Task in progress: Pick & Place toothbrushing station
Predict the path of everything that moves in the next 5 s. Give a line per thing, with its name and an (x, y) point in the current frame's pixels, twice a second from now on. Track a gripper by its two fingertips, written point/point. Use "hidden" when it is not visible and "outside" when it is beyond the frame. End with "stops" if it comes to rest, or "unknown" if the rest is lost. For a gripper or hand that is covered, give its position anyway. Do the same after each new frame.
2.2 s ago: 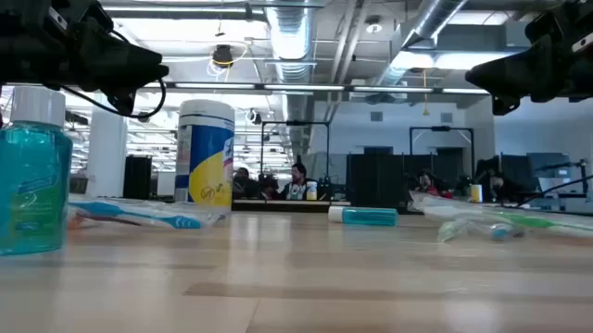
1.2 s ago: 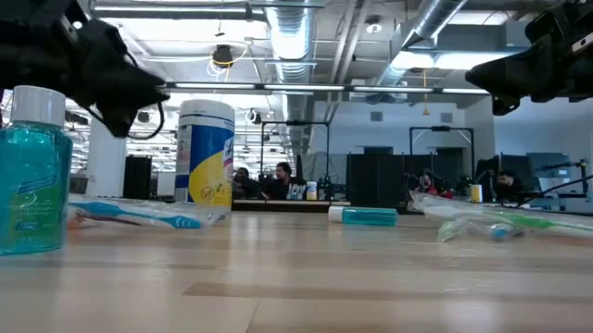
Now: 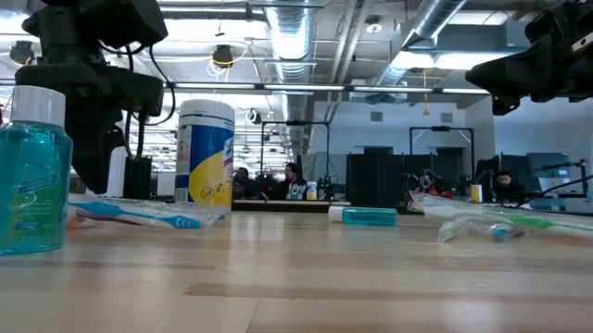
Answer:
wrapped purple and white toothbrush: (148, 207) (148, 207) (146, 208) (145, 208) (163, 176) (186, 147) (209, 122) (232, 97) (239, 88) (240, 85) (241, 81)
robot's left gripper: (103, 194)/(99, 191) (108, 194)/(104, 192) (97, 215)/(92, 216) (97, 213)/(96, 213) (139, 171)/(138, 171) (179, 141)/(179, 140) (212, 104)/(212, 103) (217, 91)/(217, 90) (218, 81)/(218, 78) (217, 77)/(218, 75) (216, 75)/(217, 73)
robot's right gripper: (470, 73)/(465, 77) (470, 73)/(465, 77) (470, 73)/(465, 77) (470, 71)/(465, 75) (461, 69)/(459, 72) (451, 60)/(451, 61) (408, 30)/(407, 30) (347, 23)/(346, 23) (306, 52)/(306, 52) (274, 48)/(272, 42) (256, 61)/(253, 49)

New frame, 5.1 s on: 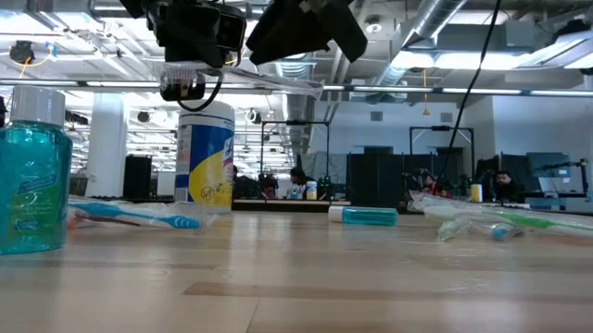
wrapped purple and white toothbrush: (241, 80) (242, 76) (243, 72) (245, 66) (247, 60) (249, 55) (255, 67) (270, 37) (311, 13) (403, 4) hidden
robot's left gripper: (217, 75)/(217, 72) (217, 73)/(217, 71) (220, 68)/(220, 65) (225, 52)/(226, 49) (227, 48)/(227, 45) (227, 50)/(227, 46) (230, 27)/(228, 17) (225, 2)/outside stops
robot's right gripper: (254, 59)/(251, 47) (251, 58)/(248, 46) (249, 60)/(246, 48) (247, 57)/(244, 46) (247, 56)/(245, 49) (248, 54)/(248, 53) (258, 68)/(257, 67) (254, 38)/(254, 38) (276, 3)/(276, 4) outside outside

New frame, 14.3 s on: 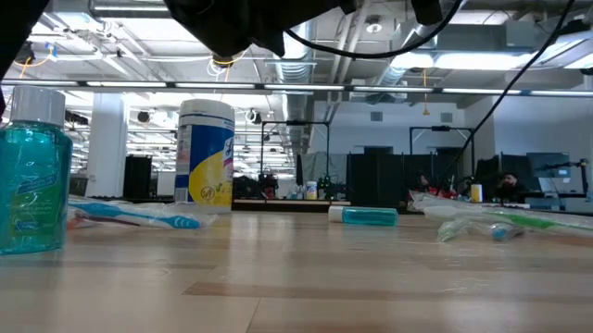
robot's right gripper: outside outside outside outside outside outside outside outside outside outside (506, 84)/(508, 89)

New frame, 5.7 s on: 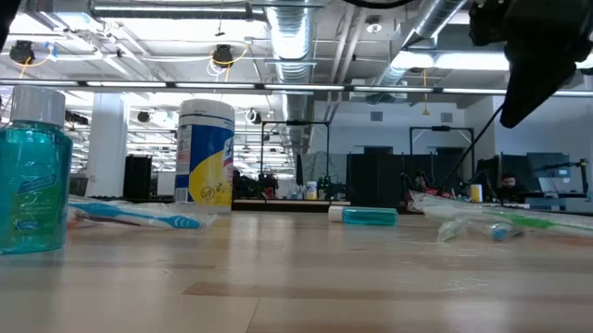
wrapped orange and white toothbrush: (508, 214) (508, 214) (508, 214) (508, 215) (508, 216) (513, 208) (519, 196) hidden hidden hidden hidden
robot's right gripper: (504, 126)/(506, 128) (506, 169)/(508, 169) (495, 194)/(497, 194) (495, 203)/(498, 202) (493, 229)/(493, 227) (498, 228)/(498, 228) (472, 160)/(472, 160) (483, 83)/(483, 84) (544, 2)/(544, 3) outside outside

